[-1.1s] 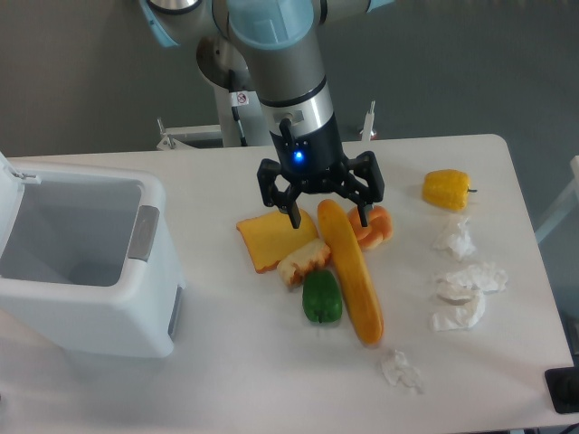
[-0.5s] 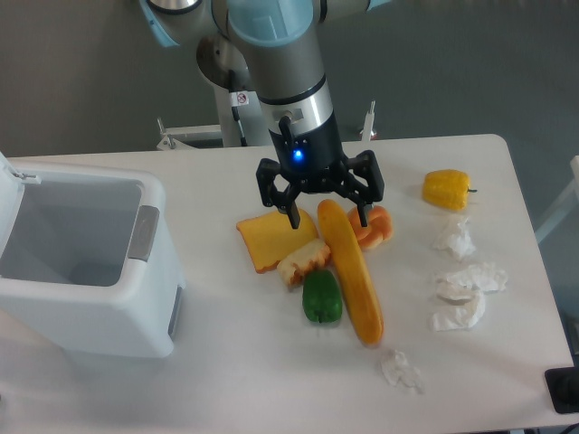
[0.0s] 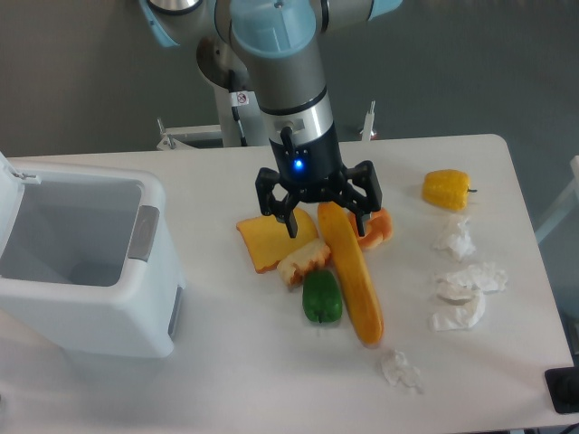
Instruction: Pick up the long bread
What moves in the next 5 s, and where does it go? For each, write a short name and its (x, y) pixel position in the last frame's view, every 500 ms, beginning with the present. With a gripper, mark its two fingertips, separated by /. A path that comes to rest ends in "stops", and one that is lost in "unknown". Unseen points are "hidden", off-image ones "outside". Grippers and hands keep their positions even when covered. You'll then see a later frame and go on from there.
gripper: (355, 231)/(294, 231) (354, 240)/(293, 242) (384, 236)/(325, 249) (397, 226)/(345, 241) (399, 243)/(352, 257) (406, 259)/(363, 273) (405, 264)/(361, 278) (403, 274)/(359, 287) (403, 285)/(360, 299) (404, 295)/(362, 310) (402, 303)/(362, 317)

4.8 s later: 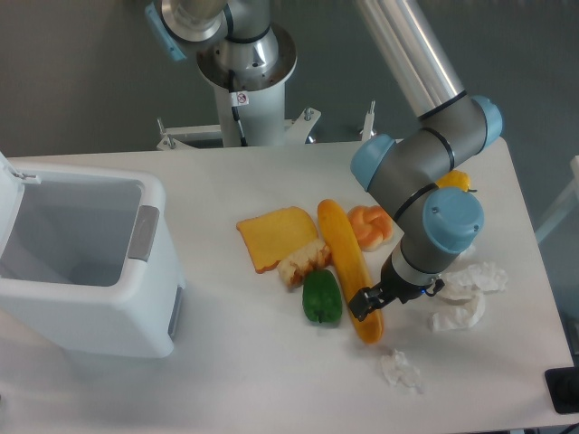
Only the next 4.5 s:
long baguette bread: (351, 271) (351, 271) (351, 271) (351, 272) (359, 259) (365, 245) (372, 228) (356, 217) (347, 208) (353, 201)
gripper: (402, 301)/(361, 316) (395, 306)/(358, 319) (389, 309)/(357, 321) (372, 314)/(367, 316) (378, 310)/(378, 310) (374, 289)/(374, 289) (367, 275)/(367, 275) (346, 255)/(346, 255) (311, 242)/(311, 242) (325, 230)/(325, 230)

